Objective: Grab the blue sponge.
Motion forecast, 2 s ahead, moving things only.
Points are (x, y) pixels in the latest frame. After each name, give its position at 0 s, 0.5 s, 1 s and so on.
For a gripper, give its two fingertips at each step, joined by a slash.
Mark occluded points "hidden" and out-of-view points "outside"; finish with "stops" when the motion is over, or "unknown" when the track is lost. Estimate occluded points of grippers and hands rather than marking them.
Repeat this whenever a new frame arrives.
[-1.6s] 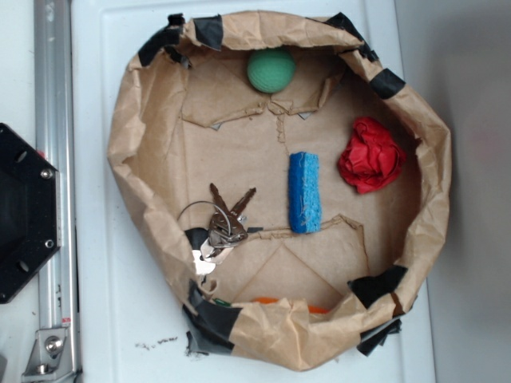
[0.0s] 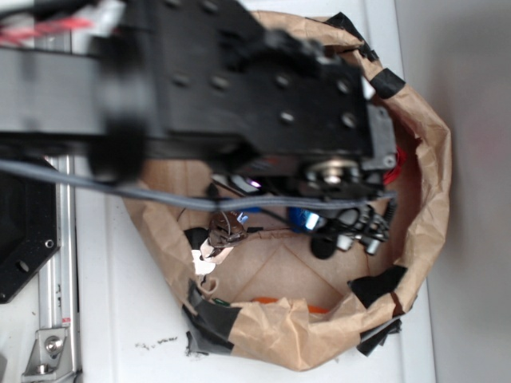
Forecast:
blue sponge: (304, 192) (304, 192) hidden hidden (270, 165)
robot's right gripper: (257, 165)/(332, 199) (284, 176)/(349, 199) (280, 181)/(318, 195) (285, 139)/(315, 177) (280, 127)/(295, 176)

